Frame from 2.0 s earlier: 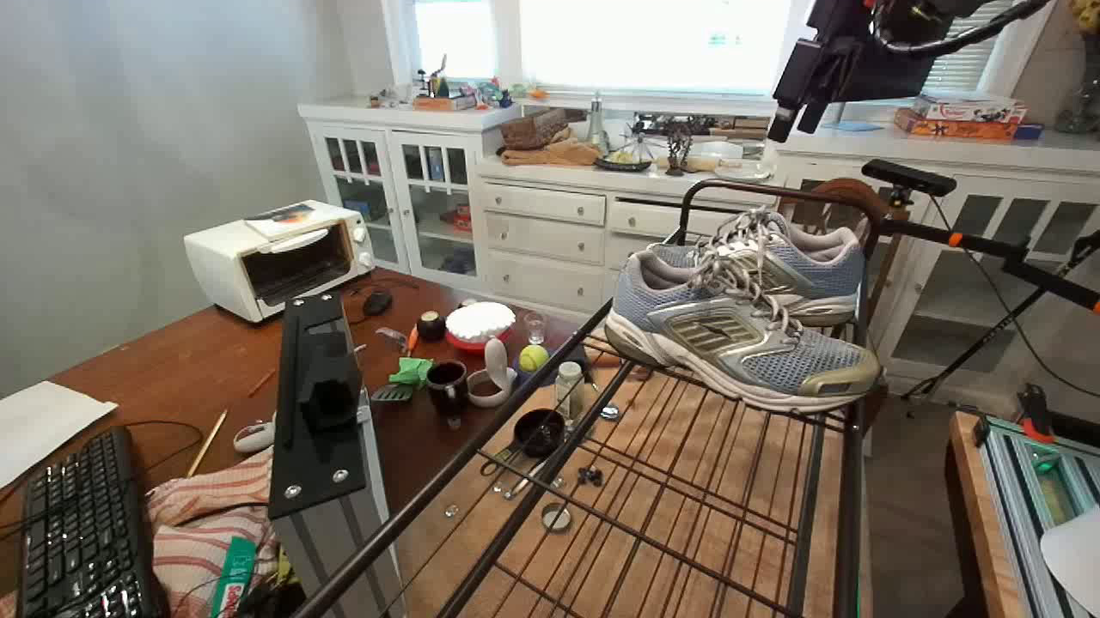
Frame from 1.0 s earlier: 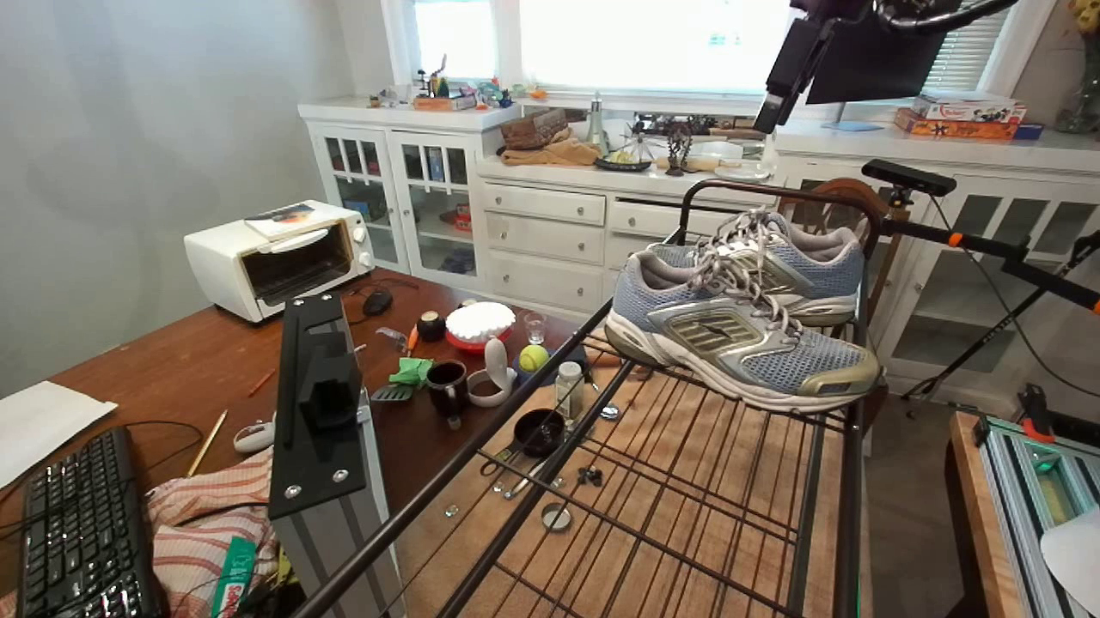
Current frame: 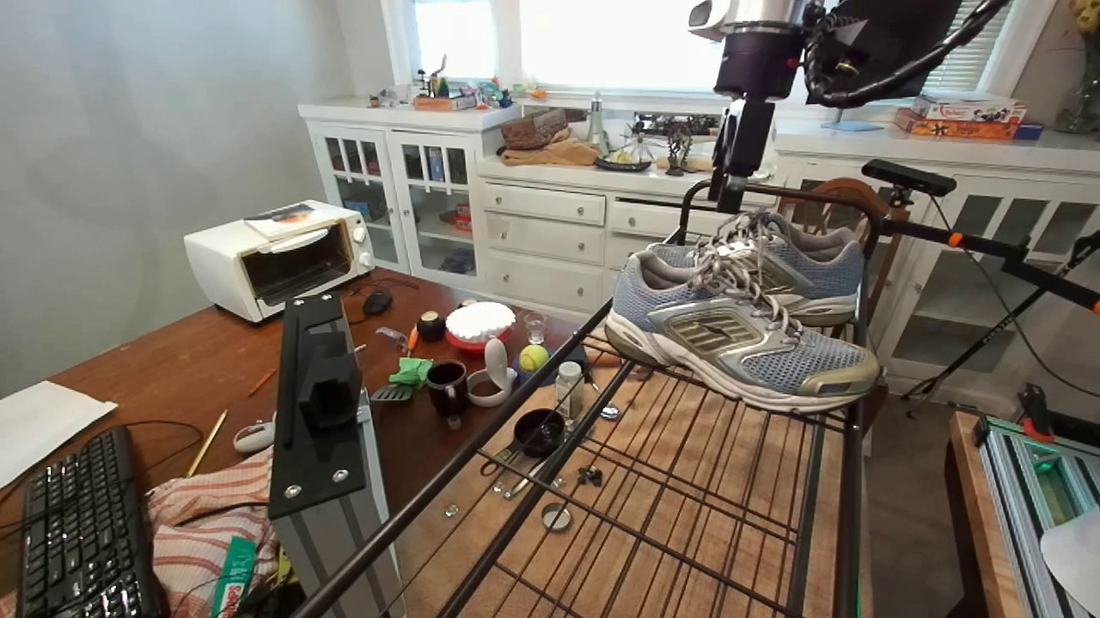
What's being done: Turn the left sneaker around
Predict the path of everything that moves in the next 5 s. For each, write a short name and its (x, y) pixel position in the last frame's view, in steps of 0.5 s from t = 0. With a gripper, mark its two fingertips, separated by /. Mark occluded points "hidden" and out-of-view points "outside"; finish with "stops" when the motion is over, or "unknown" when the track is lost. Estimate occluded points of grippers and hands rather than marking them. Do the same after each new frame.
gripper: (717, 203)/(727, 216) (714, 218)/(728, 235) (716, 213)/(725, 228) (700, 218)/(701, 238) (690, 234)/(685, 263) (692, 240)/(686, 272) (694, 242)/(685, 273) (690, 266)/(686, 280) (689, 274)/(689, 276) (688, 268)/(691, 271) (665, 286)/(669, 289)

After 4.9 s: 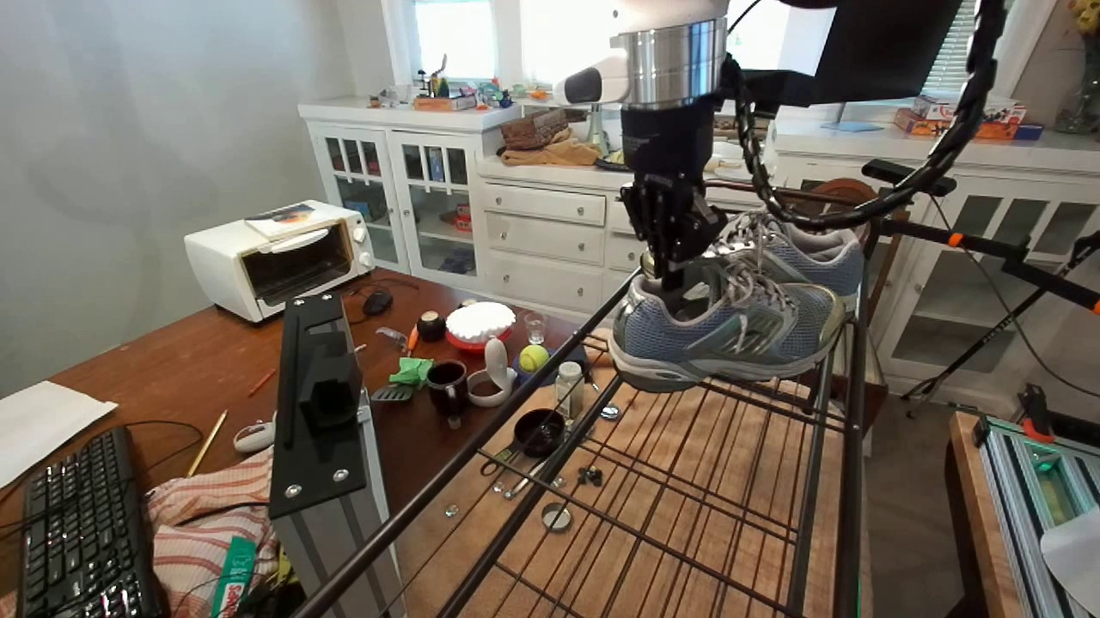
blue and silver sneaker: (724, 328) (717, 334) (715, 336) (715, 336) (715, 336) (716, 337) (716, 338) (714, 341) stops
gripper: (667, 283)/(671, 285) (652, 284)/(674, 296) (647, 257)/(688, 295) (665, 287)/(688, 337) (649, 307)/(652, 362) (656, 329)/(653, 370) (659, 341)/(658, 350) (668, 345)/(670, 351) (674, 354)/(677, 361) (687, 361)/(693, 369) (701, 372)/(710, 379)

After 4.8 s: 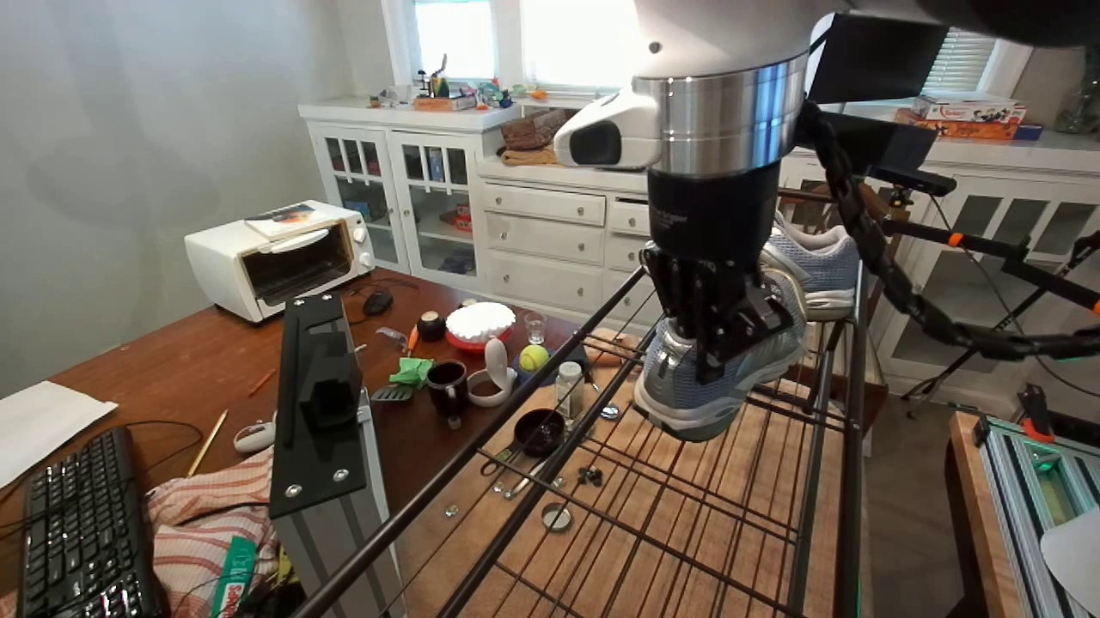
blue and silver sneaker: (715, 348) (707, 349) (701, 349) (714, 337) (726, 332) stops
gripper: (699, 367)/(706, 375) (703, 378)/(713, 386) (719, 368)/(731, 374) (752, 342)/(766, 344) (793, 334)/(806, 334) (808, 322)/(821, 320) (812, 310)/(823, 307) (805, 306)/(825, 301) (782, 295)/(854, 281) (765, 291)/(862, 282) (731, 300)/(822, 291)

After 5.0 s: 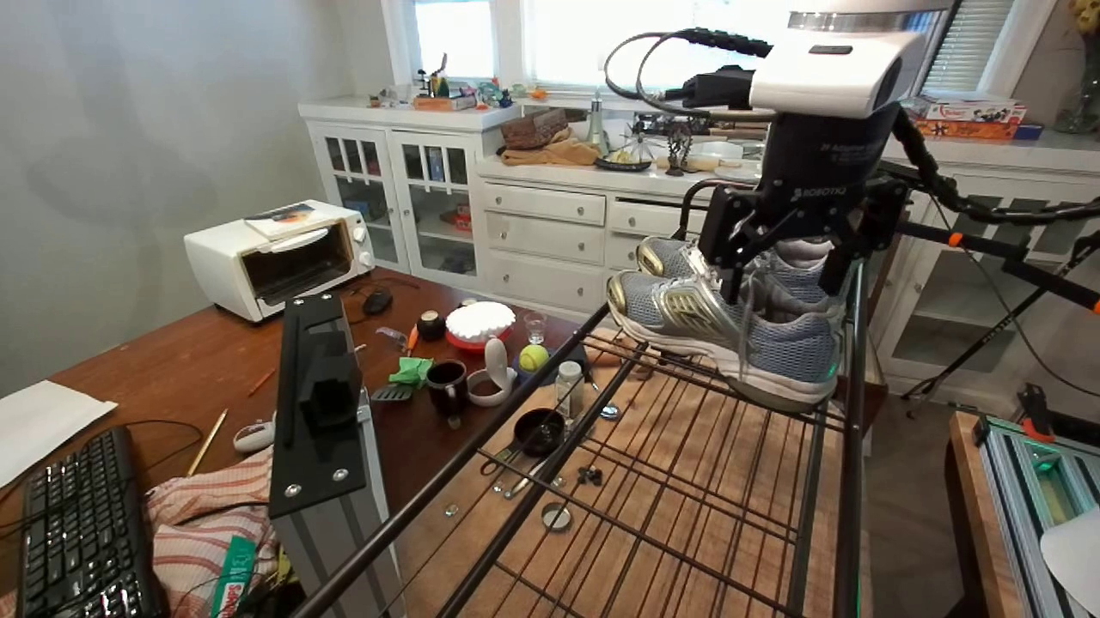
gripper: (731, 300)/(822, 291) (718, 308)/(802, 291) (698, 315)/(779, 300) (714, 322)/(750, 312) (725, 315)/(732, 311) (725, 321)/(731, 317) (727, 321)/(732, 317) (723, 317)/(727, 312) (719, 319)/(722, 314) (704, 324)/(730, 292) (700, 324)/(748, 285)

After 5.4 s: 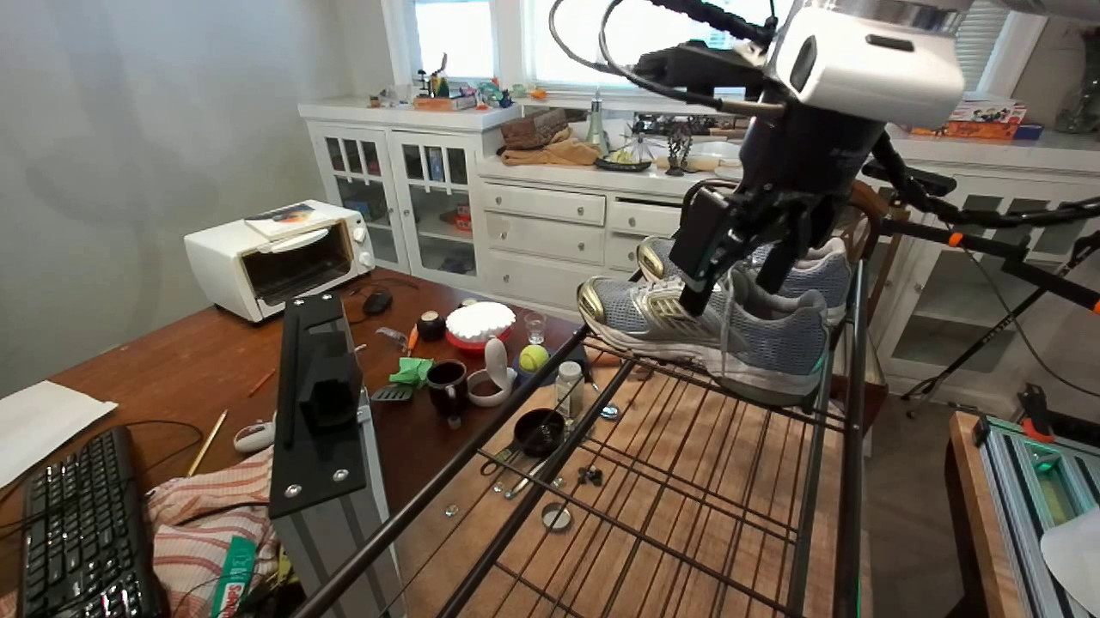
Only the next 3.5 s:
gripper: (691, 310)/(761, 288) (682, 288)/(777, 293) (700, 272)/(805, 296) (736, 249)/(837, 286) (741, 216)/(816, 257) (754, 193)/(796, 231) (773, 177)/(780, 207) (794, 157)/(770, 174)

